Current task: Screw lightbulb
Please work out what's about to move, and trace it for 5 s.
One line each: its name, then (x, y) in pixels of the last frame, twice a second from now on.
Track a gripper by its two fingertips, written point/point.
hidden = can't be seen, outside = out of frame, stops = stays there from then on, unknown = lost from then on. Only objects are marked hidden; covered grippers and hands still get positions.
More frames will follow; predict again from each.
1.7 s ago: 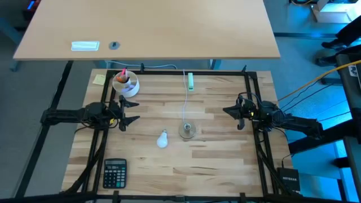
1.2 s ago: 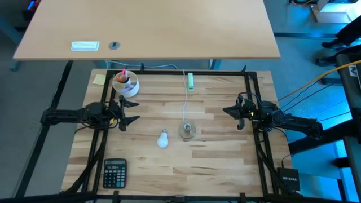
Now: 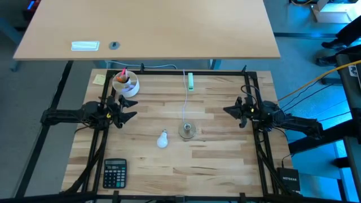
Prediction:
white light bulb: (162, 139) (162, 139) (162, 139) (162, 139) (162, 139) (162, 139) (163, 139) (164, 139) (166, 139) (166, 135) (167, 129)
robot's left gripper: (138, 103)/(137, 113) (137, 97)/(138, 106) (153, 104)/(155, 116) (156, 123)/(157, 135) (155, 136)/(157, 147) (155, 135)/(157, 146) (154, 134)/(159, 144) (153, 131)/(158, 141) (149, 129)/(154, 138) (147, 129)/(153, 138) (142, 126)/(147, 136)
robot's right gripper: (223, 109)/(223, 109) (225, 103)/(225, 103) (212, 104)/(212, 104) (189, 115)/(189, 115) (174, 135)/(173, 130) (168, 135)/(165, 127) (167, 135)/(163, 128) (168, 139)/(163, 132) (169, 140)/(166, 133) (168, 135)/(166, 131) (166, 131)/(165, 126)

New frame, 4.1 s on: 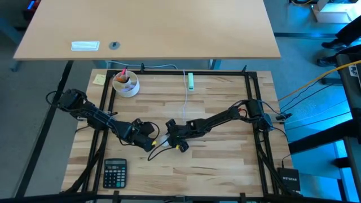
white light bulb: (166, 139) (167, 133) (167, 128) (171, 124) (177, 123) (183, 122) (183, 122) (183, 124) (179, 127) (177, 130) (176, 131)
robot's left gripper: (149, 129)/(154, 139) (146, 128)/(151, 137) (142, 126)/(148, 136) (148, 126)/(153, 137) (163, 129)/(166, 142) (164, 124)/(168, 137) (163, 122)/(167, 135) (168, 126)/(172, 140) (173, 125)/(175, 139) (176, 125)/(179, 139) (176, 126)/(178, 139)
robot's right gripper: (169, 140)/(166, 133) (168, 134)/(165, 130) (167, 130)/(165, 124) (183, 123)/(182, 116) (184, 125)/(184, 119) (184, 126)/(184, 119) (184, 126)/(184, 120) (183, 130)/(182, 124) (178, 133)/(177, 127) stops

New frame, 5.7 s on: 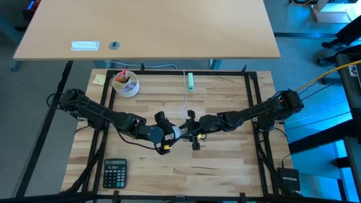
white light bulb: (176, 131) (177, 131) (179, 126) (186, 123) stops
robot's left gripper: (176, 127)/(178, 139) (177, 127)/(178, 138) (178, 120)/(181, 130) (184, 118)/(187, 128) (182, 118)/(187, 127) (179, 120)/(184, 129) (179, 121)/(185, 128) (179, 120)/(185, 127) (180, 121)/(186, 129) (182, 121)/(184, 131) (184, 120)/(182, 130)
robot's right gripper: (177, 136)/(176, 129) (185, 136)/(183, 126) (198, 130)/(198, 120) (195, 131)/(194, 122) (188, 135)/(186, 127) stops

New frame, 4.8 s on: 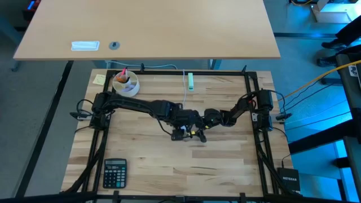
robot's left gripper: (183, 121)/(183, 131) (185, 120)/(181, 129) (184, 119)/(182, 128) (180, 117)/(181, 128) (181, 116)/(183, 128) (181, 118)/(182, 130) (183, 116)/(185, 129) (182, 112)/(185, 124) (177, 115)/(185, 124) (178, 116)/(186, 125) (178, 117)/(184, 125)

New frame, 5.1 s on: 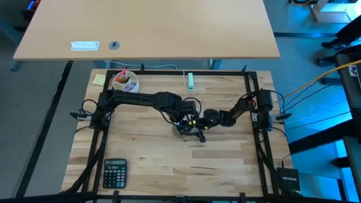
robot's left gripper: (179, 117)/(184, 125) (184, 117)/(182, 126) (186, 117)/(182, 126) (185, 116)/(182, 126) (185, 112)/(183, 125) (180, 109)/(186, 120) (172, 114)/(183, 120) (172, 113)/(184, 119) (173, 113)/(183, 119) (175, 115)/(181, 122) (180, 114)/(178, 123)

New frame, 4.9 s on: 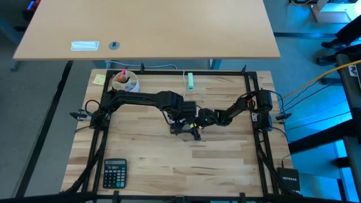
robot's left gripper: (179, 113)/(179, 123) (183, 113)/(178, 122) (182, 113)/(179, 122) (181, 111)/(177, 122) (180, 110)/(176, 124) (174, 109)/(178, 124) (171, 107)/(179, 120) (172, 107)/(184, 115) (174, 107)/(185, 115) (163, 98)/(176, 106) (170, 104)/(183, 111)

